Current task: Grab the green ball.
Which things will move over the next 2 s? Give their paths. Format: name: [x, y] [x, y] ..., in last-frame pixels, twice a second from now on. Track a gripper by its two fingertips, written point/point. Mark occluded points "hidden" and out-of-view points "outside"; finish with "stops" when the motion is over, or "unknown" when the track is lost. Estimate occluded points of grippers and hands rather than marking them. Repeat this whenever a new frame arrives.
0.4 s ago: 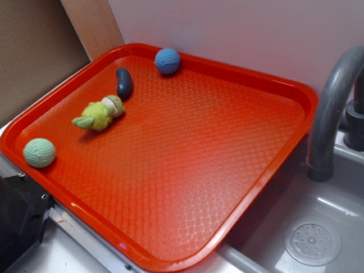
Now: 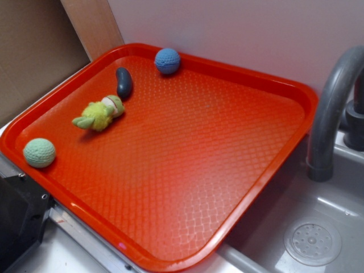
green ball: [39, 152] [39, 152] [40, 152] [40, 123] [39, 74]
robot's right gripper: outside [18, 95]/[44, 111] [34, 142]/[54, 161] [48, 154]/[63, 169] [50, 75]/[66, 83]

